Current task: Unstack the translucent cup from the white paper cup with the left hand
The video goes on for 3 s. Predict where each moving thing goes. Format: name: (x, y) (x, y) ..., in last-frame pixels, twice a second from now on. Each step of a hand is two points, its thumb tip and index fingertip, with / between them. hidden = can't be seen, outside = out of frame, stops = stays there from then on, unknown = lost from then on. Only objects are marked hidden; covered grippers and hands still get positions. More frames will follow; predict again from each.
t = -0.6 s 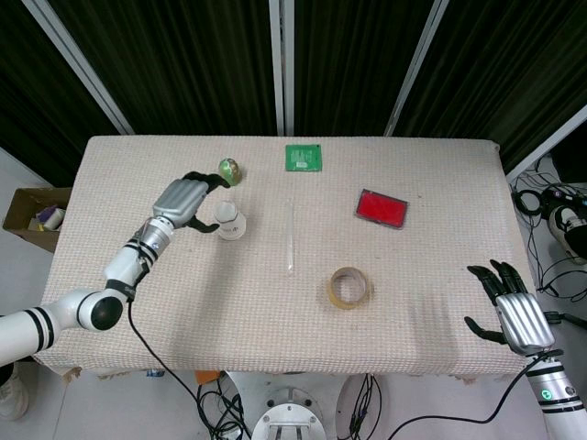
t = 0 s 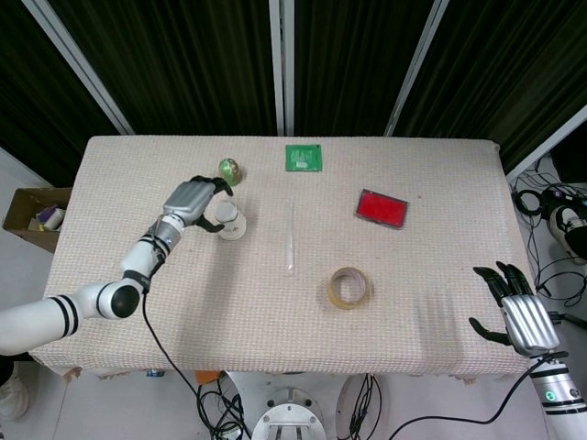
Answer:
translucent cup: (229, 220) (229, 220) (224, 213) (179, 208) (197, 218) (204, 217) (204, 216)
left robot hand: (224, 226)/(232, 195) (227, 222)/(233, 200) (219, 218)/(225, 194) (173, 216)/(178, 191) (196, 222)/(200, 200) (200, 222)/(204, 193) (192, 222)/(195, 181)

